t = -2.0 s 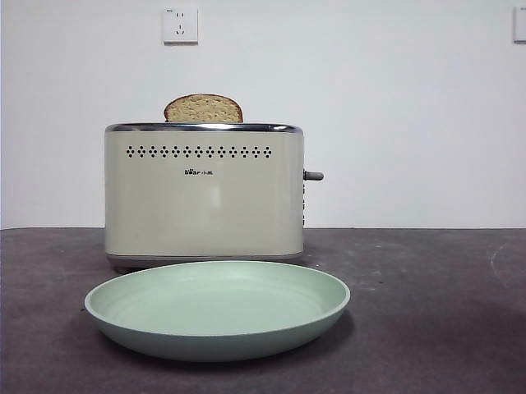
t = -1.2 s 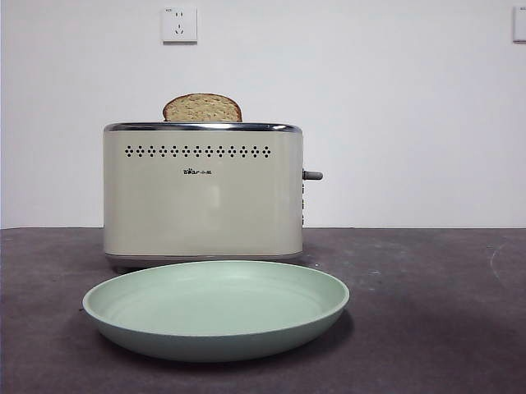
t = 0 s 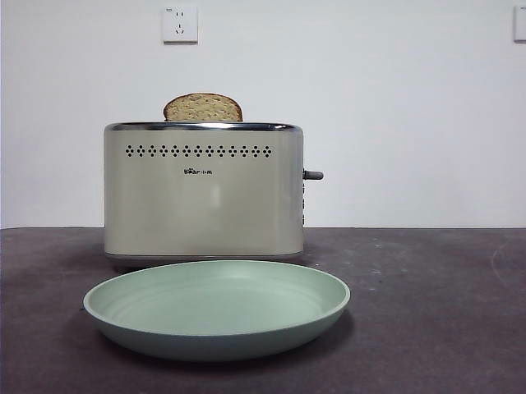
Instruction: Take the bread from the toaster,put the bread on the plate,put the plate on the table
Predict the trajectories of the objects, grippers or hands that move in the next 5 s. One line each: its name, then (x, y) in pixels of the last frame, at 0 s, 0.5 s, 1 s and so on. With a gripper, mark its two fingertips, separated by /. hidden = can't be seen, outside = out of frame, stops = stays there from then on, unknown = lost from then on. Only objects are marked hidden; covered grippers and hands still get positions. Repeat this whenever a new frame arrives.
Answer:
slice of bread: (204, 140) (204, 140) (204, 140) (204, 140) (204, 140) (188, 58) hidden hidden hidden hidden hidden
left gripper: outside (144, 4)/(165, 1) (183, 62)/(204, 58) (194, 101)/(213, 99) (207, 120)/(217, 122) (193, 27)/(200, 30) outside outside outside outside outside
right gripper: outside outside outside outside outside outside (440, 0)/(476, 6) (420, 37)/(457, 67) (357, 141)/(396, 172) (310, 247)/(353, 272) (314, 270)/(346, 284)

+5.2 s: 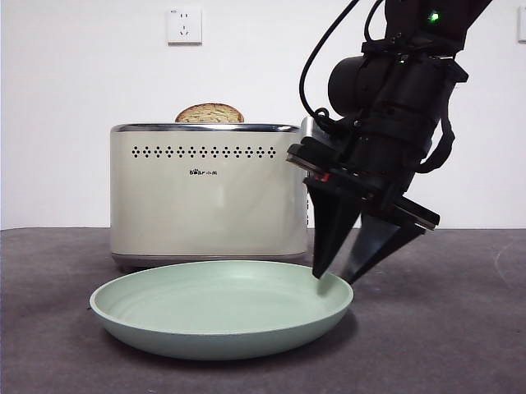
slice of bread: hidden hidden hidden hidden hidden (261, 17) (301, 98) (301, 132) (333, 183) (368, 233) (373, 290)
pale green plate: (224, 309) (224, 319) (222, 316) (215, 281) (242, 177) (292, 148) (303, 154) (307, 160) (341, 182) (376, 234) (381, 293)
left gripper: outside outside outside outside outside outside (273, 64)/(298, 46) (255, 72)/(312, 26) (265, 18)/(308, 0) outside outside
right gripper: (317, 277)/(344, 287) (330, 284)/(336, 285) (330, 278)/(336, 278) (324, 229)/(330, 230) (347, 151)/(353, 152) (390, 121)/(395, 122) (397, 120)/(403, 121) (398, 120)/(403, 121) (421, 130)/(426, 131) (453, 190)/(458, 191) (455, 257)/(472, 264)

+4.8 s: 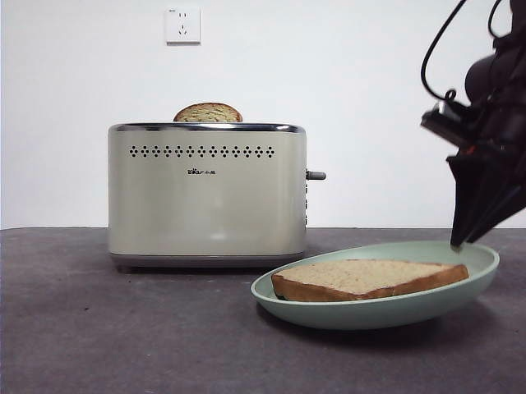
slice of bread: (370, 283) (376, 295) stops
pale green plate: (376, 285) (385, 300) stops
left gripper: outside outside outside outside (84, 11)/(119, 4) (97, 14)/(127, 1) (101, 16)/(128, 0) outside outside outside outside
right gripper: (455, 247)/(461, 248) (452, 227)/(480, 241) (439, 65)/(475, 85) outside outside outside outside outside outside outside outside

